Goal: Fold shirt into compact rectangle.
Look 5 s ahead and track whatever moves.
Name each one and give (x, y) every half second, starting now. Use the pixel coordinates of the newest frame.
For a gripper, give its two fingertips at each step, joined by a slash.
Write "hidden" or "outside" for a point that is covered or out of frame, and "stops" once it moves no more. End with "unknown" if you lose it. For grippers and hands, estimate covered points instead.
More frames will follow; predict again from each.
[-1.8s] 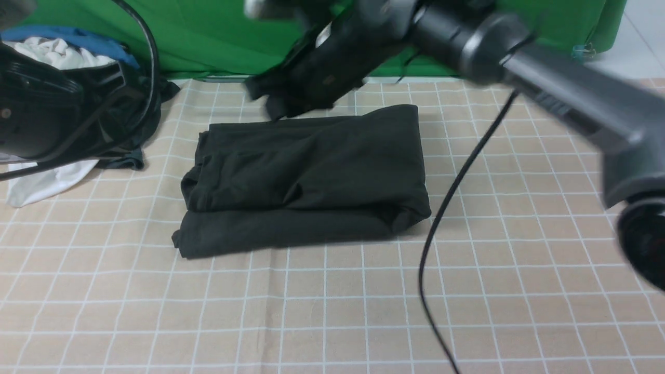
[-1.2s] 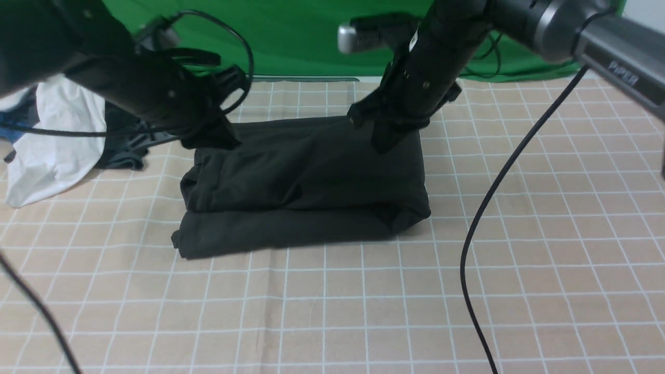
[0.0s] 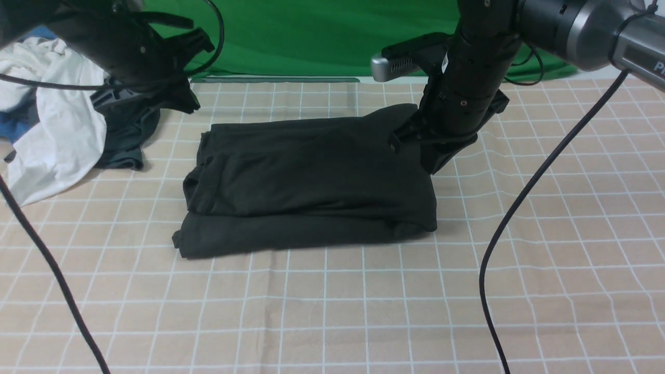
black shirt: (309, 183) (309, 183) (309, 183) (299, 182) (294, 181) stops
robot's left gripper: (193, 106)/(194, 105) (192, 157)/(213, 149) (218, 163)/(221, 162) (182, 125)/(184, 124) (176, 126)/(186, 124) (153, 184)/(177, 180) (165, 198)/(188, 193) (173, 204)/(176, 203) (154, 199)/(158, 198) (131, 198)/(151, 196) (181, 147)/(182, 147)
robot's right gripper: (426, 166)/(429, 164) (423, 167)/(427, 166) (421, 166)/(426, 164) (420, 165)/(426, 163) (419, 166)/(425, 164) (419, 169)/(425, 167) (418, 170)/(426, 167) (419, 171)/(427, 168) (420, 170)/(428, 166) (405, 170)/(414, 166) (401, 212)/(403, 211)

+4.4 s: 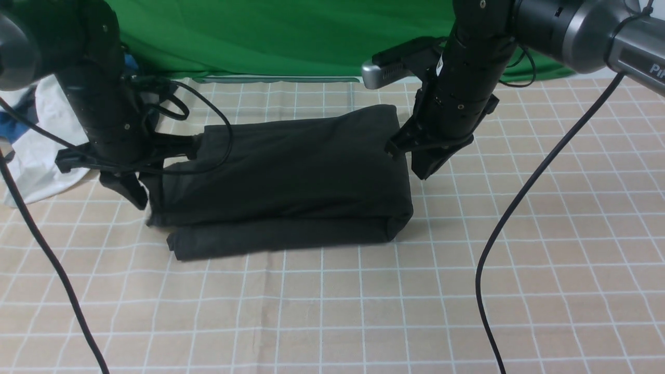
robot's left gripper: (143, 202)/(156, 201) (169, 158)/(174, 157) (189, 92)/(191, 92) (65, 88)/(66, 87) (28, 254)/(29, 254) (31, 267)/(32, 267) (33, 272)/(34, 271) (31, 269)/(32, 269) (23, 261)/(24, 261) (21, 296)/(22, 296) (39, 321)/(40, 320)
robot's right gripper: (415, 172)/(424, 168) (387, 198)/(390, 197) (462, 197)/(464, 196) (646, 74)/(650, 73) outside outside outside outside outside outside outside

